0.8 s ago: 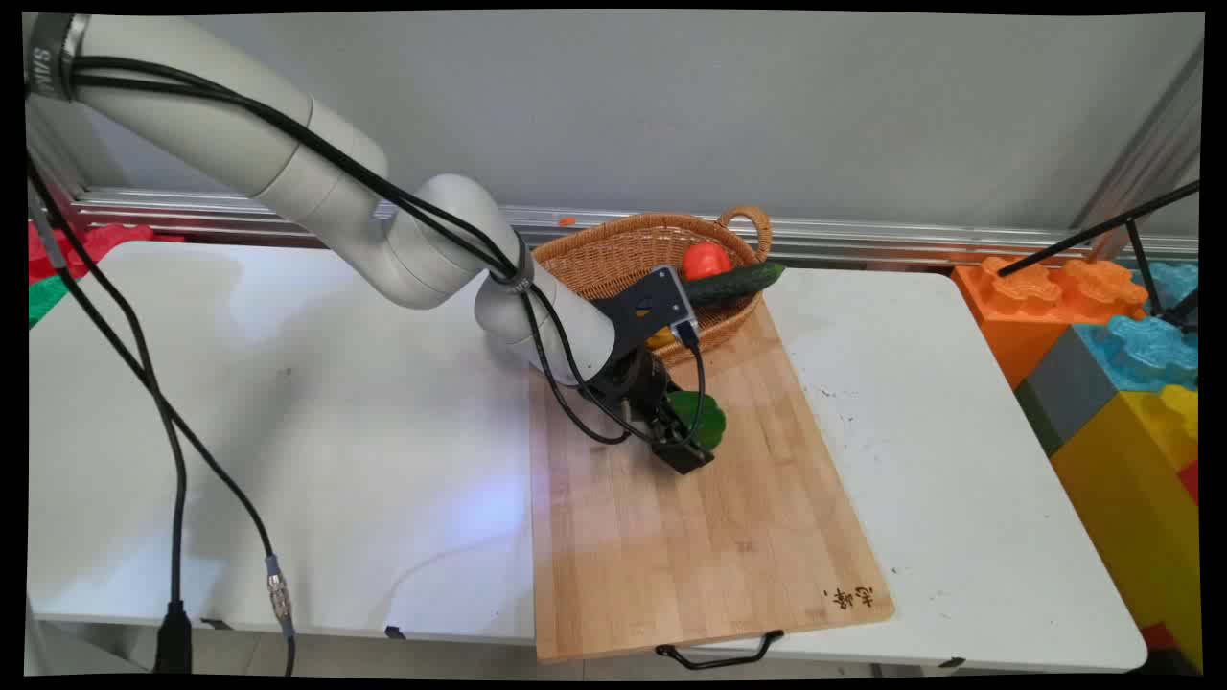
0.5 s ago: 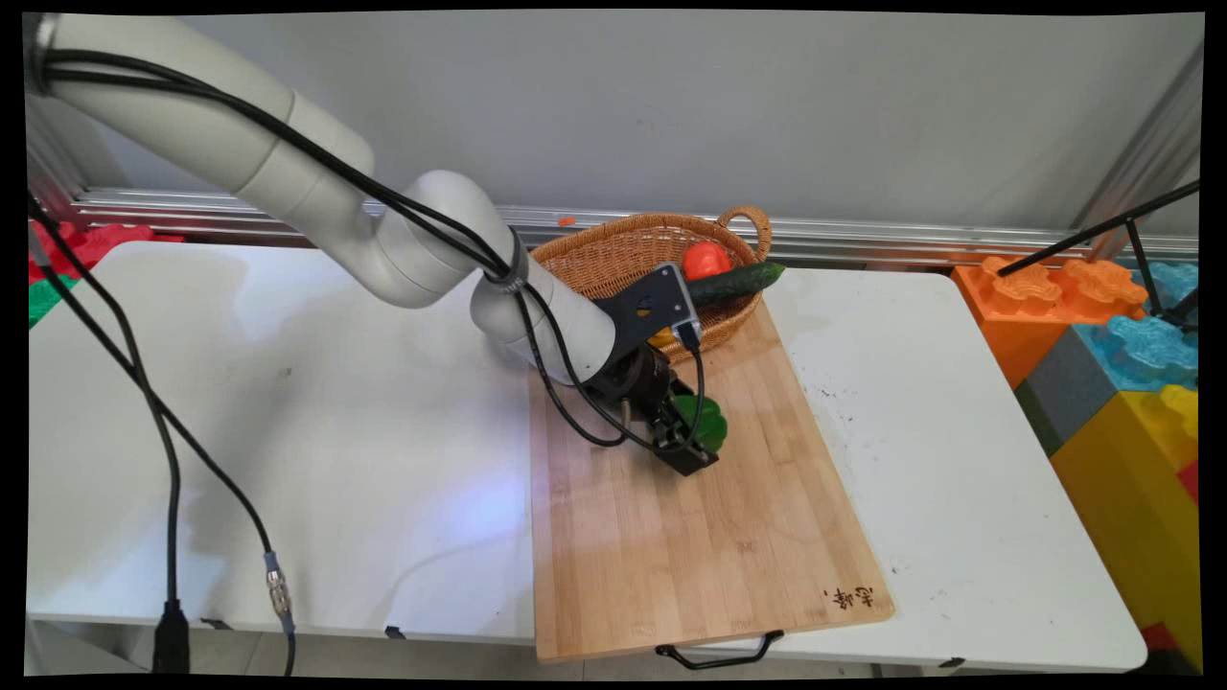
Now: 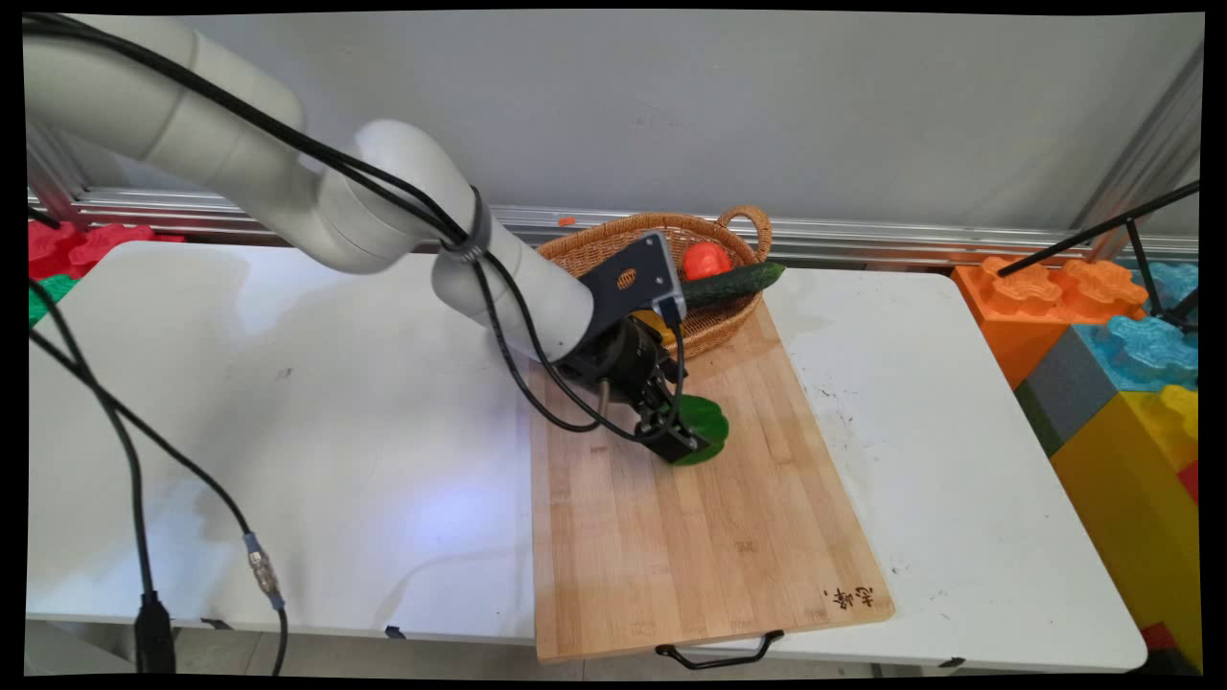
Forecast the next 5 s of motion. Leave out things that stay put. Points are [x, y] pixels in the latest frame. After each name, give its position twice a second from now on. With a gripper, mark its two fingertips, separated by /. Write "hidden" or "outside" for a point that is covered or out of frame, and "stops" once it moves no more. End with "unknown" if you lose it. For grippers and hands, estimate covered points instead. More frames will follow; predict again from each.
yellow-brown potato: [650, 330] [650, 330] [650, 330] [650, 330] [650, 330] [650, 330] [650, 330] [650, 330] [652, 330] [655, 326] [662, 297]
robot gripper: [698, 452]/[679, 378] [678, 415]/[666, 337] [629, 345]/[635, 268] [589, 298]/[607, 224] [587, 302]/[611, 234] [599, 323]/[630, 262] [607, 336]/[643, 279] [616, 347]/[654, 296] [630, 349]/[655, 308] [636, 345]/[653, 308] [643, 316]/[658, 277]

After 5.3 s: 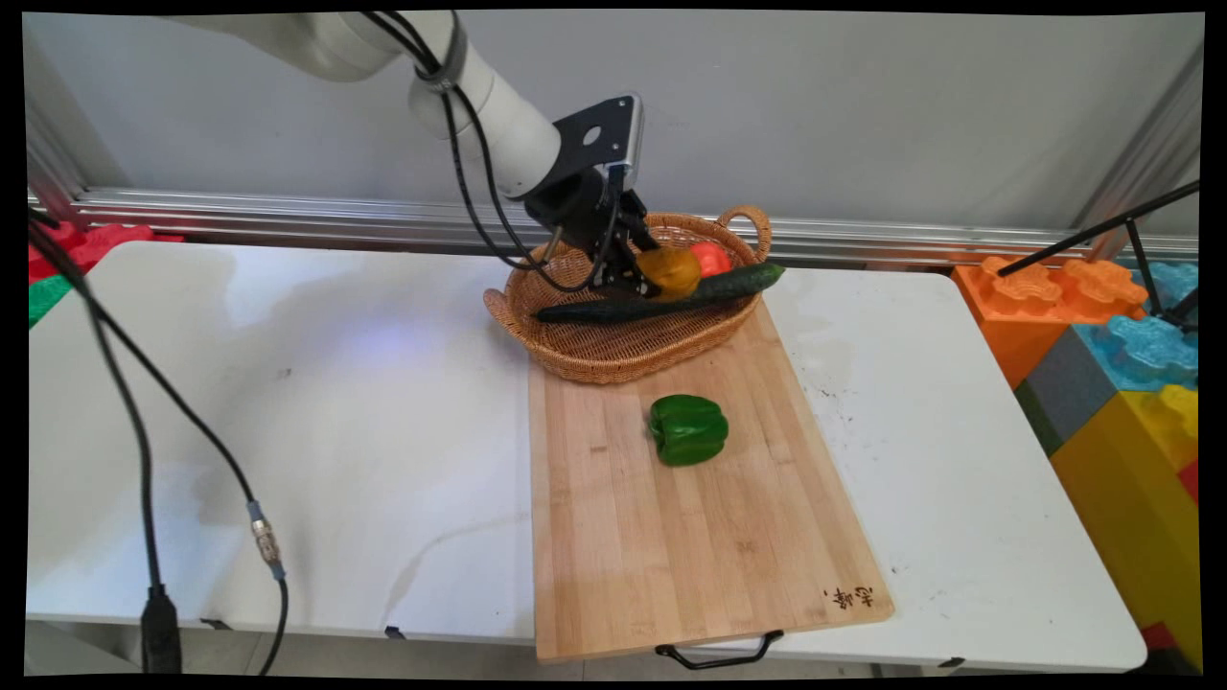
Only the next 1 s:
yellow-brown potato: [665, 270] [641, 337] [598, 393]
robot gripper: [648, 293]/[658, 251] [622, 362]/[630, 320] [583, 416]/[589, 374]

